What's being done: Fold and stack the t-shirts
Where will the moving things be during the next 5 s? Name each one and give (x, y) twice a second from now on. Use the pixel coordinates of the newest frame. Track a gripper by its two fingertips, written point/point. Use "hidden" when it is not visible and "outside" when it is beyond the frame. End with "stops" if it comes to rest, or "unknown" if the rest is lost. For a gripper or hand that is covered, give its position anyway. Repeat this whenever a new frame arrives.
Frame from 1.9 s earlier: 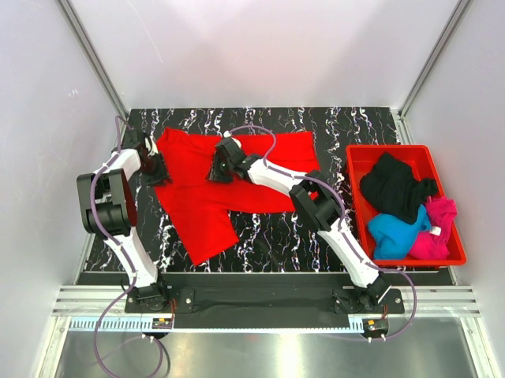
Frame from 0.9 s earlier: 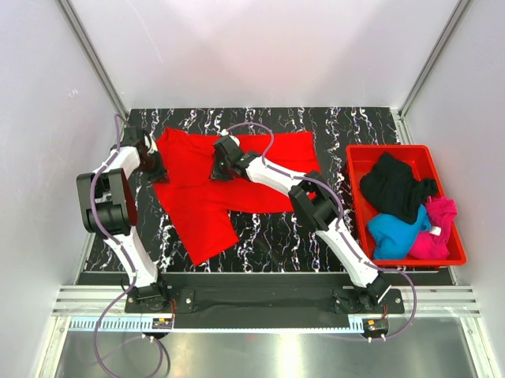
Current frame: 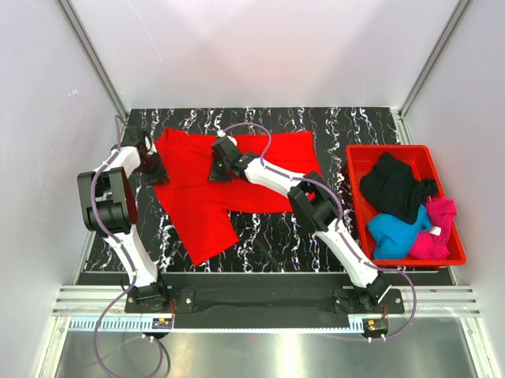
left gripper: (152, 185)/(169, 183) (157, 186)/(168, 185) (160, 185)/(166, 184) (160, 181)/(165, 179) (162, 180)/(166, 179) (161, 179)/(165, 178) (157, 174)/(161, 173) (155, 178)/(158, 177) (155, 188)/(159, 187) (158, 188)/(164, 185) (155, 147)/(166, 140)
right gripper: (209, 180)/(217, 181) (209, 180)/(215, 181) (206, 174)/(211, 176) (206, 175)/(211, 176) (208, 180)/(213, 182) (210, 181)/(214, 182) (209, 178)/(213, 180) (207, 173)/(211, 175) (208, 192)/(212, 193) (214, 188)/(221, 190) (253, 157)/(268, 161)

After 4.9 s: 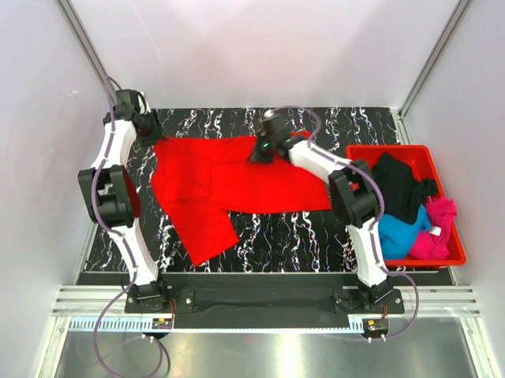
left gripper: (154, 146)/(165, 139) (162, 147)/(174, 141) (162, 146)/(174, 137) (157, 144)/(168, 135) (160, 162)/(173, 152) (167, 179)/(183, 171) (171, 185)/(188, 181) (168, 227)/(183, 219) (175, 254)/(189, 243) (180, 266)/(192, 251) (184, 261)/(193, 250)
right gripper: (248, 160)/(263, 164) (288, 137)/(298, 141) (300, 134)/(309, 139) (310, 131)/(320, 137) (313, 139)/(323, 146) (314, 146)/(326, 155) (319, 147)/(332, 160) (315, 172)/(330, 185) (312, 181)/(329, 195) (311, 185)/(328, 199) (311, 185)/(328, 199)

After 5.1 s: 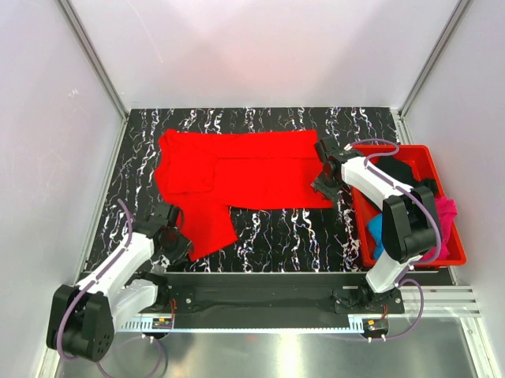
red t-shirt: (233, 182) (233, 182) (234, 179) (234, 179) (237, 181) (243, 176) (245, 166) (246, 165) stops
left gripper: (185, 260)/(193, 250) (184, 258)/(189, 253) (182, 247)/(186, 243) (181, 243)/(185, 240) (178, 241)/(182, 238) (171, 209)/(175, 206) (164, 165)/(168, 163) (166, 157)/(170, 154) (167, 148)/(171, 145) (168, 143)/(172, 140) (170, 140)/(175, 137)
right gripper: (311, 185)/(328, 199) (312, 186)/(329, 203) (318, 188)/(333, 206) (322, 194)/(334, 207) (328, 199)/(336, 210) (331, 189)/(338, 196) (330, 169)/(336, 175) (328, 163)/(333, 168) (325, 156)/(330, 161) stops

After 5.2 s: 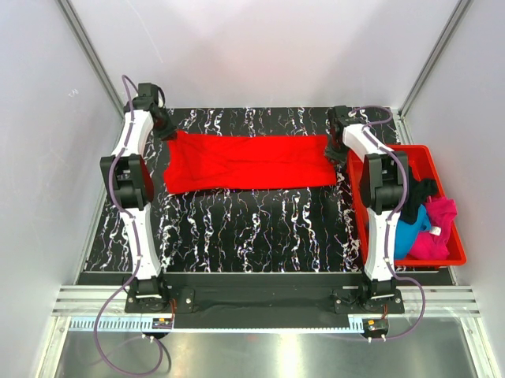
left gripper: (171, 139)/(176, 136) (171, 161)/(187, 155) (181, 171)/(198, 166) (185, 176)/(198, 171) (191, 170)/(196, 167) (196, 148)/(201, 145) (203, 134)/(214, 129) (190, 156)/(208, 150) (172, 187)/(189, 181) (161, 189)/(178, 183) (159, 186)/(178, 180)
right gripper: (325, 156)/(331, 162) (319, 143)/(336, 158) (316, 150)/(335, 165) (315, 156)/(335, 170) (314, 156)/(335, 170) (313, 156)/(334, 170) (312, 156)/(333, 170) (304, 159)/(324, 170) (303, 172)/(322, 178) (308, 178)/(327, 182) (302, 176)/(322, 181)

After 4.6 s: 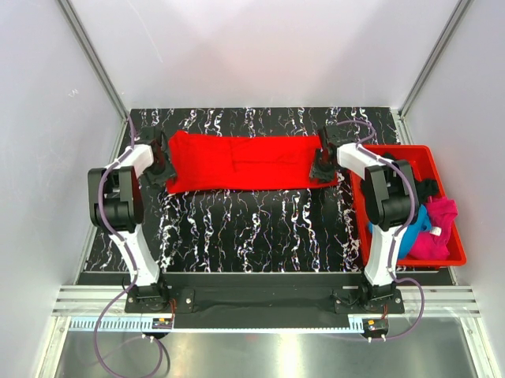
red t-shirt: (249, 162) (250, 163) (250, 163) (239, 163) (229, 165) (227, 166) (230, 171) (236, 180) (237, 180) (238, 183) (238, 188)
left gripper: (158, 188)/(175, 181) (160, 186)/(178, 179) (166, 194)/(177, 189) (160, 168)/(167, 164) (146, 149)/(155, 144) (149, 152)/(164, 144) (166, 156)/(183, 148) (164, 149)/(182, 141) (168, 155)/(179, 149) (175, 154)/(182, 149) (183, 149)/(191, 143)
right gripper: (309, 178)/(327, 182) (300, 175)/(320, 181) (297, 173)/(317, 178) (291, 194)/(308, 198) (288, 202)/(303, 206) (292, 195)/(307, 199) (293, 202)/(307, 206) (286, 218)/(304, 224) (287, 210)/(304, 213) (281, 214)/(297, 217) (266, 223)/(284, 227)

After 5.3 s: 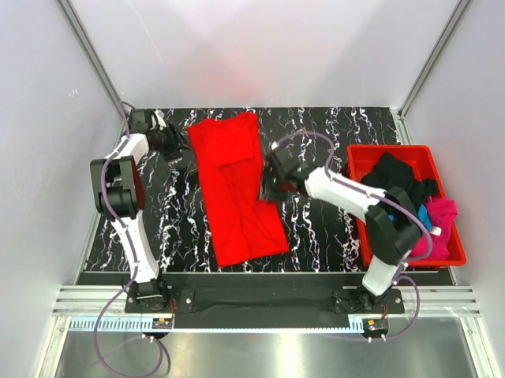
left gripper: (177, 160)/(193, 149) (184, 156)/(198, 146) (190, 148)/(201, 141) (196, 142)/(204, 137) (200, 141)/(207, 135) (190, 140)/(200, 131) (176, 144)/(188, 133) (177, 145)/(189, 135) (178, 146)/(190, 136) (193, 156)/(208, 148) (212, 185)/(231, 179)
right gripper: (259, 198)/(278, 202) (252, 143)/(269, 148) (252, 137)/(266, 142) (252, 132)/(263, 138) (252, 132)/(261, 136) (252, 130)/(259, 134) (251, 123)/(256, 127) (254, 118)/(259, 122) (259, 122)/(267, 129) (260, 123)/(274, 136) (269, 129)/(282, 142)

